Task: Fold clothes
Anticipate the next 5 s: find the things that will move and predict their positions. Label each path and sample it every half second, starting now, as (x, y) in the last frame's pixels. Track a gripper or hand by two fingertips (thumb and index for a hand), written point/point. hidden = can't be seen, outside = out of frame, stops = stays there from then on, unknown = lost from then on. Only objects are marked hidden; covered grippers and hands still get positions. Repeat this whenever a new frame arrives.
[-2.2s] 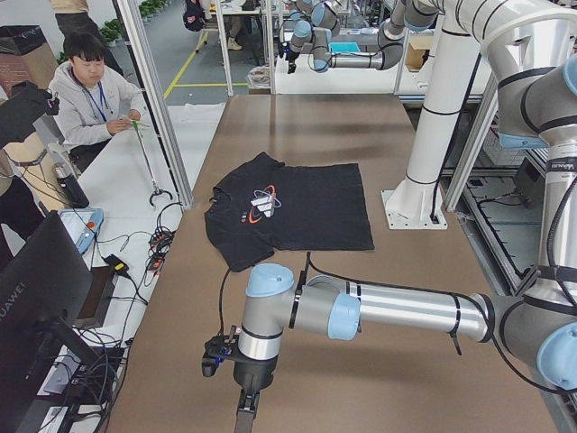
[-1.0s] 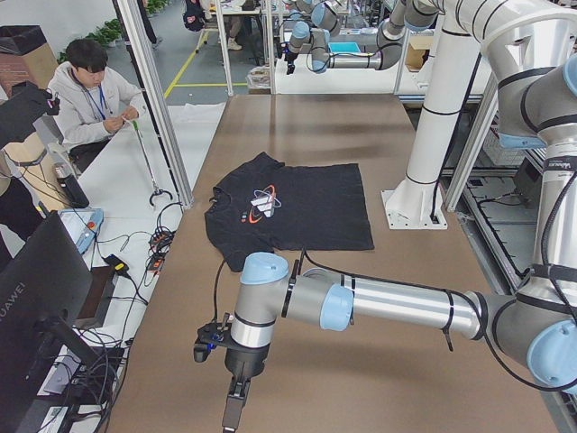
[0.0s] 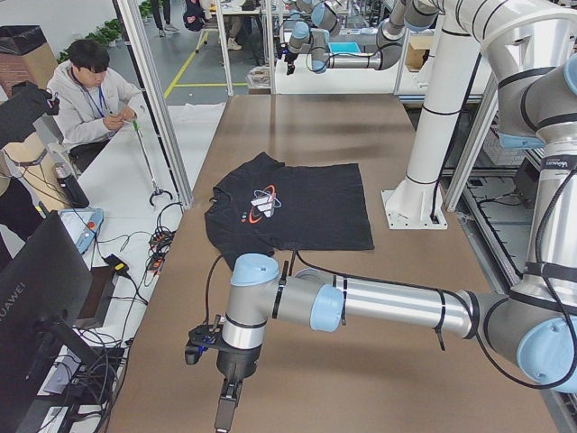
left gripper: (220, 431)/(223, 430) (212, 395)/(213, 392) (205, 358)/(204, 354) (197, 321)/(194, 316) (210, 302)/(206, 297) (225, 285)/(221, 282) (230, 279)/(226, 277) (234, 267)/(231, 264) (239, 248)/(237, 246) (244, 229)/(242, 227) (250, 217)/(248, 216)
right gripper: (288, 75)/(292, 73) (283, 84)/(288, 82) (279, 94)/(284, 92) (275, 104)/(280, 101) (273, 117)/(278, 114) (271, 130)/(277, 127) stops

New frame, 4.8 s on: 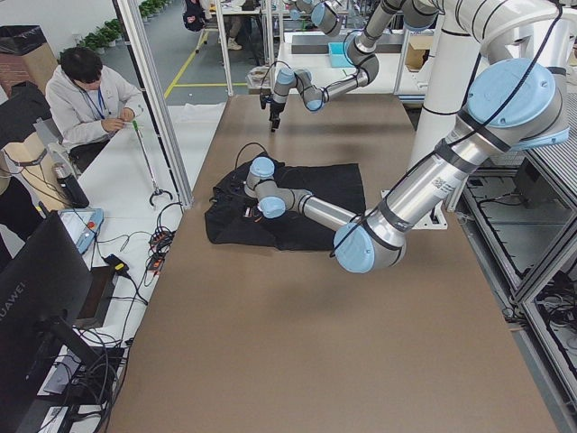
left gripper: (247, 218)/(245, 216) (255, 216)/(252, 214) (260, 215)/(256, 213) stops
right gripper: (271, 132)/(277, 128) (271, 133)/(277, 130) (270, 137)/(275, 134) (265, 147)/(270, 144) (264, 153)/(268, 151) (265, 154)/(269, 152) (265, 154)/(268, 152) (265, 154)/(267, 153) (263, 154)/(265, 153) (260, 154)/(262, 153) (258, 156)/(259, 156)

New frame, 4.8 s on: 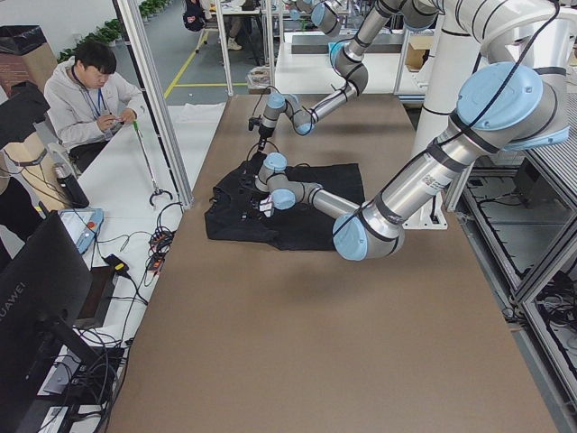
left gripper: (261, 216)/(254, 214) (259, 216)/(252, 214) (256, 217)/(250, 214) (255, 217)/(249, 214) (254, 215)/(248, 213) (265, 217)/(258, 215) (290, 222)/(283, 220) (329, 232)/(321, 231) (368, 251)/(360, 249) (373, 250)/(365, 249) (378, 249)/(369, 249)
right gripper: (259, 153)/(261, 152) (256, 161)/(258, 160) (253, 168)/(255, 167) (251, 172)/(253, 171) (249, 172)/(253, 171) (261, 171)/(265, 169) (289, 167)/(293, 166) (319, 165)/(324, 164) (345, 165)/(349, 162) stops
hand on the left: (112, 115)/(116, 118) (112, 114)/(117, 119) (112, 114)/(118, 120) (112, 115)/(118, 121) (113, 119)/(118, 123) (113, 122)/(117, 126) (111, 126)/(115, 130) (111, 127)/(115, 131) (111, 125)/(115, 129) (108, 126)/(112, 130) (105, 126)/(110, 130)
hand on the right: (124, 115)/(121, 120) (123, 114)/(121, 120) (123, 114)/(121, 119) (123, 114)/(122, 119) (124, 114)/(124, 120) (126, 114)/(126, 120) (129, 113)/(129, 119) (130, 112)/(131, 118) (130, 113)/(131, 119) (134, 112)/(137, 118) (137, 111)/(143, 118)

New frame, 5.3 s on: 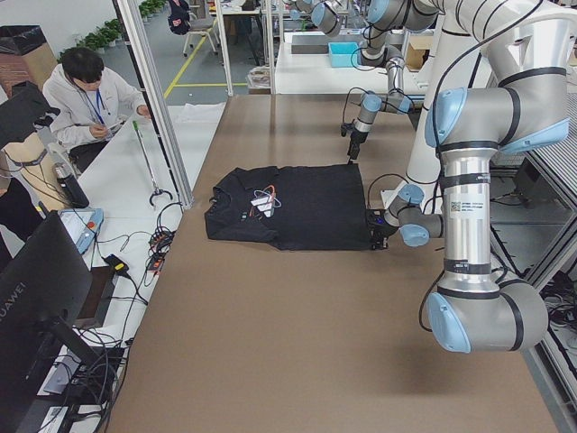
black printed T-shirt: (288, 207) (288, 207) (288, 207) (288, 207) (288, 207) (286, 206) (284, 205) (283, 203) (302, 203) (321, 202) (329, 203)
left gripper: (380, 249)/(371, 249) (379, 247)/(372, 247) (377, 246)/(372, 245) (375, 244)/(372, 244) (375, 244)/(372, 244) (370, 233)/(367, 232) (362, 217)/(359, 216) (356, 201)/(353, 200) (376, 197)/(372, 196) (395, 193)/(392, 193) (392, 193)/(389, 192)
right gripper: (348, 165)/(353, 162) (350, 165)/(356, 163) (353, 166)/(358, 163) (355, 166)/(361, 164) (357, 167)/(360, 165) (353, 163)/(355, 162) (346, 157)/(348, 156) (341, 150)/(343, 149) (357, 141)/(358, 140) (372, 132)/(374, 131) (372, 129)/(374, 128)
hand on the left: (104, 126)/(108, 131) (106, 121)/(110, 126) (107, 116)/(113, 121) (109, 112)/(114, 117) (107, 115)/(112, 119) (105, 115)/(110, 119) (104, 114)/(108, 118) (102, 114)/(107, 117) (104, 115)/(109, 118) (107, 116)/(111, 119) (108, 117)/(113, 121)
hand on the right: (139, 111)/(146, 117) (134, 111)/(137, 117) (129, 112)/(128, 117) (124, 112)/(120, 117) stops

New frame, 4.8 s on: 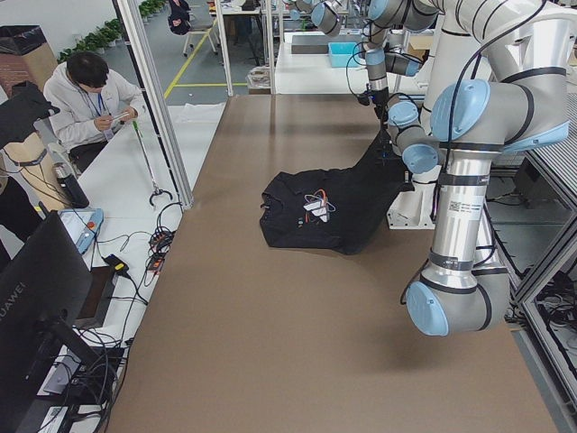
black printed T-shirt: (332, 202) (325, 205) (317, 208) (312, 210) (308, 211) stops
left gripper: (407, 191)/(403, 190) (373, 194)/(369, 193) (340, 197)/(336, 196) (312, 205)/(309, 205) (296, 222)/(292, 221) (283, 236)/(279, 235) (282, 238)/(277, 236) (300, 238)/(296, 235) (322, 238)/(318, 234) (330, 245)/(327, 242) (338, 252)/(335, 249)
right gripper: (381, 127)/(383, 126) (359, 131)/(361, 130) (338, 135)/(339, 134) (319, 141)/(321, 140) (308, 151)/(309, 151) (298, 160)/(300, 159) stops
hand on the left: (108, 116)/(113, 120) (109, 118)/(114, 121) (110, 119)/(115, 123) (110, 120)/(115, 124) (108, 121)/(113, 125) (107, 122)/(112, 126) (108, 122)/(113, 126) (112, 121)/(117, 125) (117, 121)/(122, 125) stops
hand on the right: (124, 112)/(122, 118) (124, 112)/(122, 119) (124, 113)/(122, 119) (124, 113)/(122, 119) (124, 113)/(122, 119) (127, 113)/(125, 120) (137, 114)/(138, 122) (137, 114)/(139, 122) (135, 115)/(136, 122) stops

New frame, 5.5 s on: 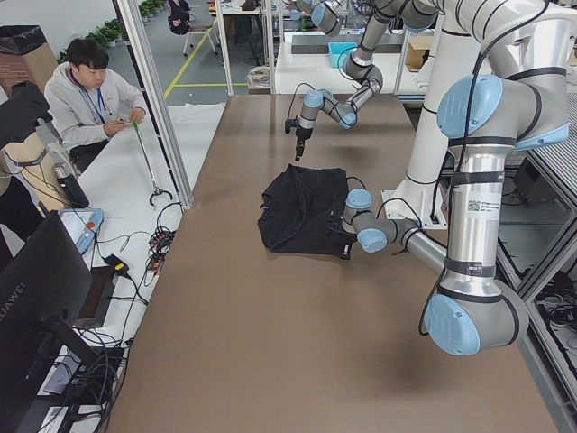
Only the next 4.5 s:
black printed T-shirt: (306, 212) (303, 212) (296, 213) (286, 214) (276, 216) (270, 217) stops
left gripper: (346, 259)/(343, 256) (341, 258)/(338, 256) (317, 256)/(314, 254) (279, 253)/(276, 251) (242, 250)/(239, 249) (217, 250)/(214, 247) (210, 251)/(205, 246) (205, 252)/(199, 245) stops
right gripper: (296, 161)/(300, 159) (296, 161)/(300, 159) (296, 161)/(300, 159) (296, 161)/(300, 159) (296, 161)/(300, 159) (297, 164)/(302, 161) (301, 170)/(305, 167) (304, 176)/(309, 173) (308, 182)/(314, 179) (311, 186)/(316, 183)

